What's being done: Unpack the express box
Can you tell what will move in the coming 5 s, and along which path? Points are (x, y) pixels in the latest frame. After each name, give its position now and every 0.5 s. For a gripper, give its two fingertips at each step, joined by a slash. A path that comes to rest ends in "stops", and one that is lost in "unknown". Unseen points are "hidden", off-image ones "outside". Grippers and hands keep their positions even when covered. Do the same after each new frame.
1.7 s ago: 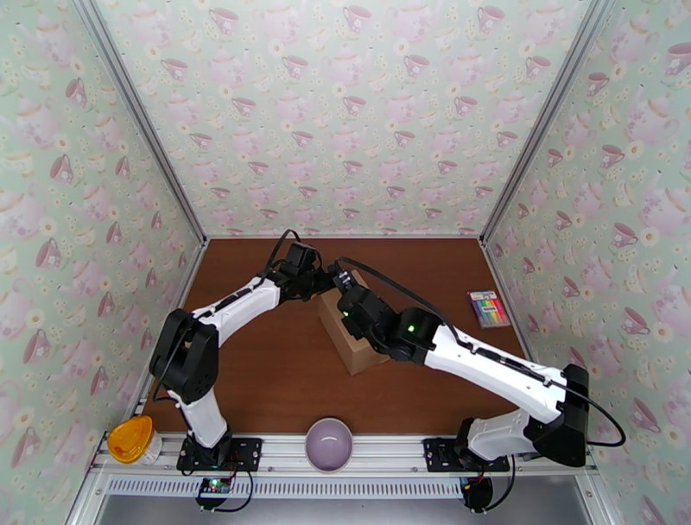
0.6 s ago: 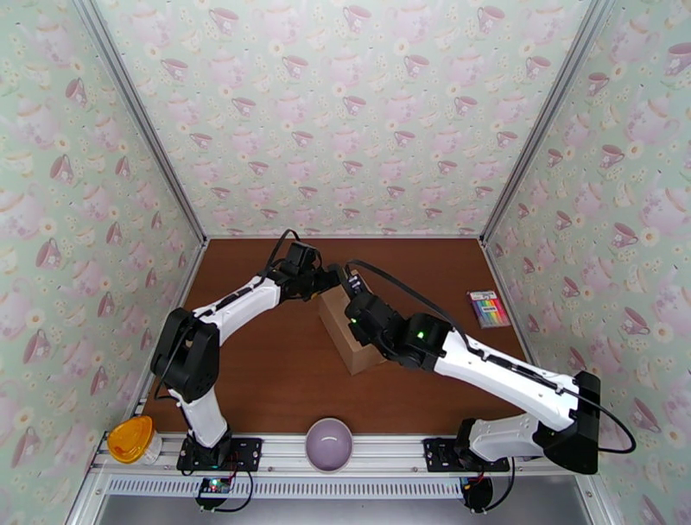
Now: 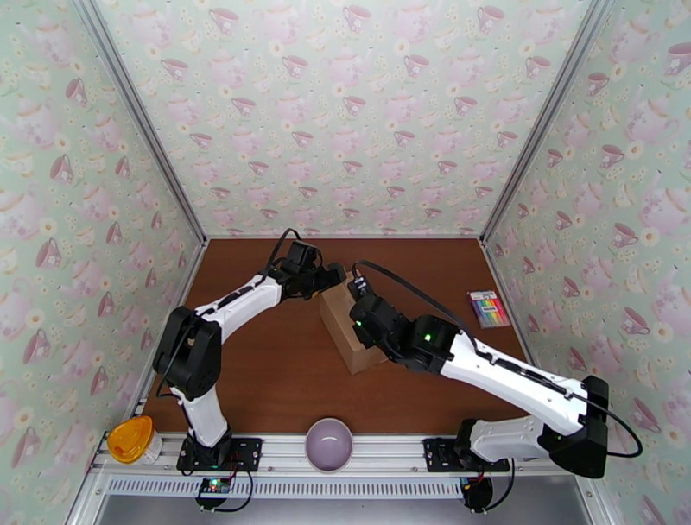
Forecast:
left gripper: (342, 270)/(313, 295) (342, 268)/(312, 294) (342, 266)/(310, 293) (341, 265)/(309, 293) (341, 266)/(309, 293) (340, 268)/(310, 293) (343, 277)/(312, 302) (350, 289)/(319, 316) (355, 288)/(327, 317) stops
right gripper: (355, 318)/(363, 314) (360, 320)/(367, 317) (365, 323)/(372, 320) (369, 326)/(377, 323) (370, 327)/(377, 324) (370, 329)/(378, 325) (370, 329)/(378, 326) (369, 329)/(377, 325) (369, 326)/(376, 323) (369, 328)/(377, 325) (374, 331)/(381, 327)

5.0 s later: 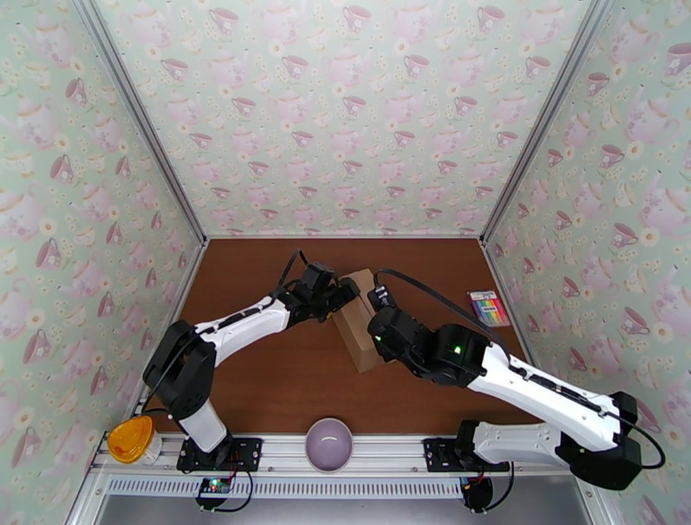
right gripper: (374, 331)/(381, 327) (373, 331)/(380, 327) (374, 330)/(382, 327) (378, 331)/(385, 328) (382, 333)/(390, 329) (384, 336)/(392, 333) (385, 338)/(393, 335) (390, 340)/(398, 337) (393, 342)/(400, 339) stops

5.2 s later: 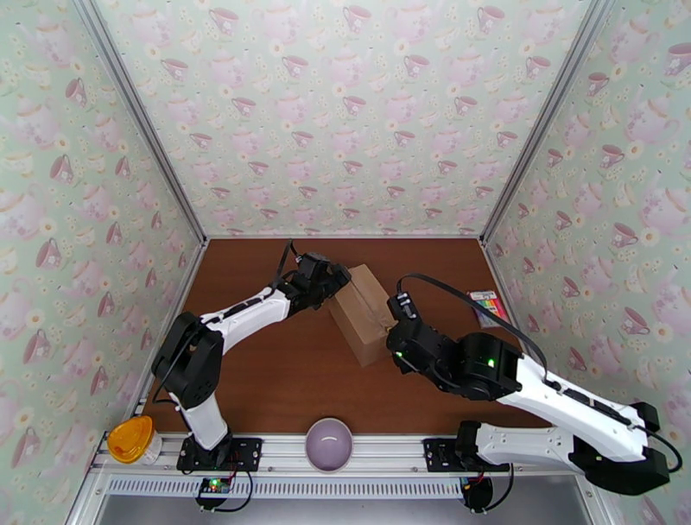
yellow utility knife: (397, 339) (398, 340) hidden (413, 336) (402, 310) (383, 278) (365, 252) (355, 246) (353, 245) stops
left gripper: (349, 273)/(321, 306) (349, 272)/(321, 305) (343, 268)/(315, 300) (339, 268)/(311, 298) (326, 252)/(302, 284) (327, 251)/(308, 280) (337, 245)/(319, 274) (341, 235)/(324, 264) (341, 232)/(331, 255) (341, 230)/(338, 245) (341, 229)/(345, 236)
right gripper: (396, 345)/(404, 341) (397, 346)/(405, 342) (406, 345)/(413, 341) (412, 342)/(420, 339) (403, 318)/(408, 312) (386, 285)/(391, 278) (369, 261)/(375, 253) (361, 255)/(367, 246) stops

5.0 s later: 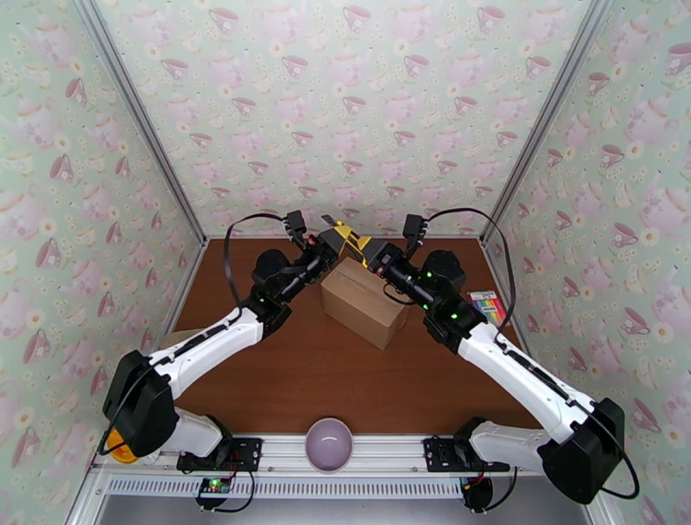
yellow utility knife: (352, 240) (350, 251) (348, 262) (347, 270) (349, 267) (350, 264) (350, 264) (350, 264) (350, 264) (350, 265) (366, 264)
left gripper: (341, 229)/(345, 236) (339, 240)/(343, 246) (337, 251)/(341, 257) (336, 260)/(339, 265) (339, 258)/(341, 264) (340, 257)/(342, 262) (340, 256)/(342, 262) (340, 256)/(342, 262) (340, 257)/(342, 262) (341, 258)/(340, 267) (337, 256)/(328, 282)
right gripper: (360, 250)/(367, 241) (353, 266)/(365, 258) (346, 283)/(363, 275) (340, 295)/(362, 287) (342, 292)/(362, 279) (343, 287)/(361, 273) (344, 282)/(360, 271) (345, 277)/(359, 268) (348, 272)/(356, 267) (349, 272)/(356, 268) (364, 271)/(372, 268)

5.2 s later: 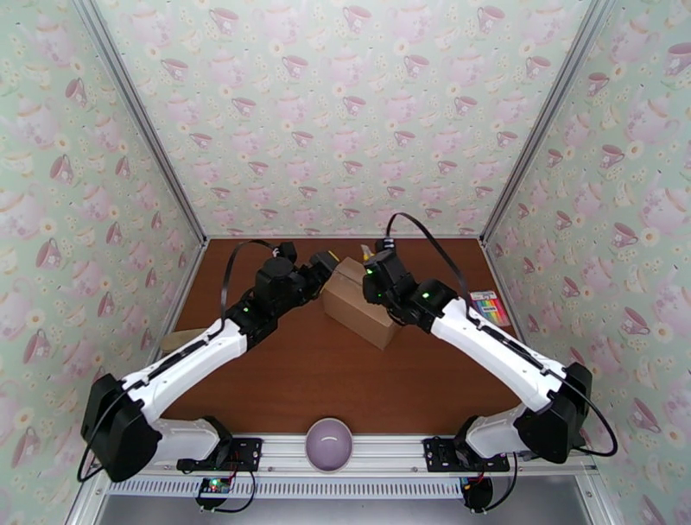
brown cardboard box: (368, 302) (368, 302) (367, 302) (352, 301) (333, 301) stops
yellow utility knife: (373, 264) hidden hidden hidden hidden (395, 283) (392, 295) (389, 310) (385, 325) (381, 328) (378, 327)
left gripper: (335, 255)/(323, 288) (331, 278)/(315, 308) (328, 285)/(311, 310) (315, 278)/(298, 306) (301, 274)/(284, 302) (303, 266)/(285, 296) (309, 264)/(288, 294) (314, 265)/(291, 294) (320, 266)/(293, 293) stops
right gripper: (370, 271)/(378, 268) (414, 288)/(422, 285) (417, 292)/(425, 289) (400, 294)/(408, 292) (380, 301)/(387, 298) (387, 296)/(395, 292) (388, 305)/(395, 302) (385, 319)/(393, 316) (383, 333)/(390, 330) (379, 335)/(386, 332) (377, 334)/(384, 331)

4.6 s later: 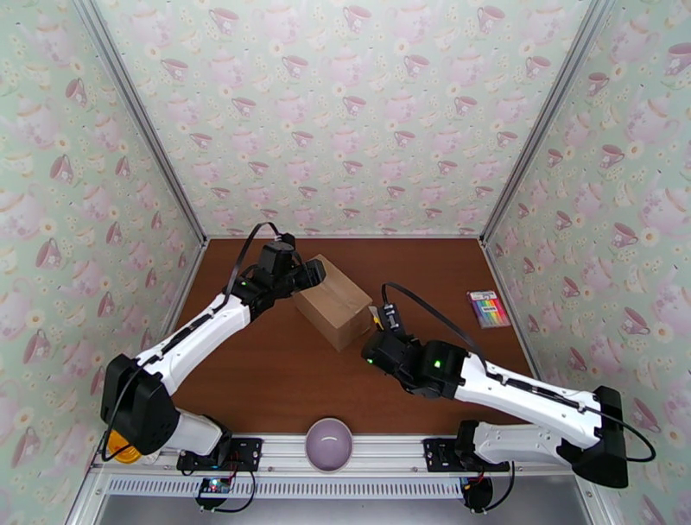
left gripper: (322, 266)/(294, 293) (322, 266)/(294, 293) (322, 266)/(294, 293) (322, 266)/(294, 293) (323, 267)/(295, 293) (325, 269)/(297, 295) (326, 265)/(298, 290) (317, 240)/(288, 266) (301, 241)/(274, 263) (307, 243)/(278, 264) (313, 244)/(283, 265)

